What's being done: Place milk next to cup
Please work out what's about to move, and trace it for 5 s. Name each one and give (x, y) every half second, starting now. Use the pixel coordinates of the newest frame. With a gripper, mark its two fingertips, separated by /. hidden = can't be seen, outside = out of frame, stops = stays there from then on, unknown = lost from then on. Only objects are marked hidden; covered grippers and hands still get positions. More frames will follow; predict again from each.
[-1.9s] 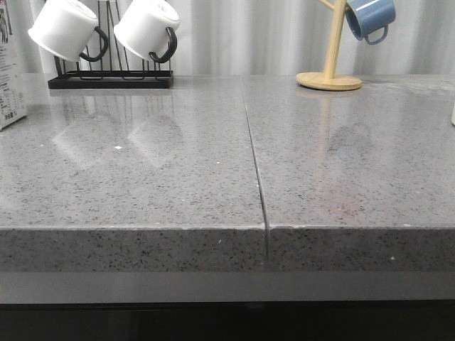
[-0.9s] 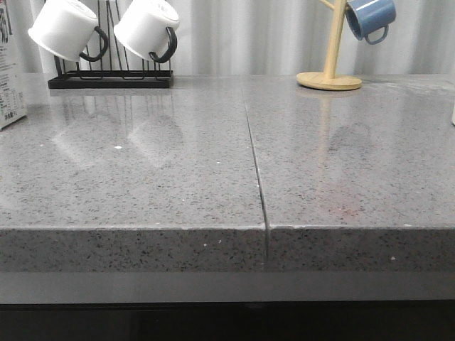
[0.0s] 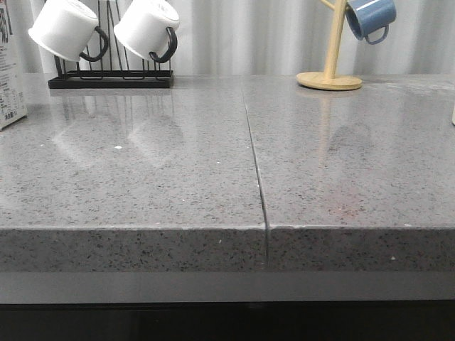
cream HOME mug: (454, 114) (454, 114) (454, 114) (454, 114) (454, 114) (454, 108) (388, 55) (291, 64) (259, 87) (254, 92) (254, 92)
robot's right gripper: outside outside outside outside outside outside (440, 48)/(444, 48) (314, 79)/(316, 78) (288, 98)/(292, 98) (286, 99)/(299, 97) (330, 71)/(343, 69)

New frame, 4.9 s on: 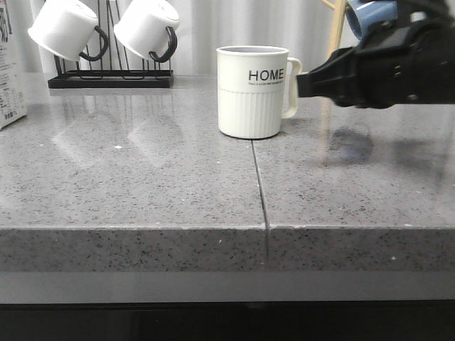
blue and white milk carton: (6, 67) (6, 67) (6, 67) (6, 67) (6, 67) (6, 67) (6, 67) (6, 67) (6, 67) (4, 66) (28, 53)
robot's left gripper: outside outside outside outside outside outside outside outside outside outside (2, 3)/(36, 1)
robot's right gripper: (315, 79)/(330, 76) (412, 34)/(412, 34) outside outside stops

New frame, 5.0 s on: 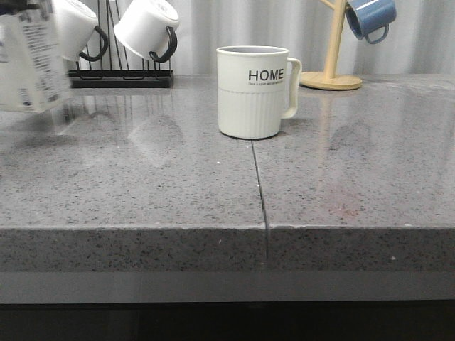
blue and white milk carton: (28, 53) (130, 55) (158, 60) (175, 64) stops
robot's left gripper: (2, 3)/(36, 1) outside (171, 11)/(202, 8) (170, 16)/(205, 13) (165, 22)/(209, 19) outside outside outside stops

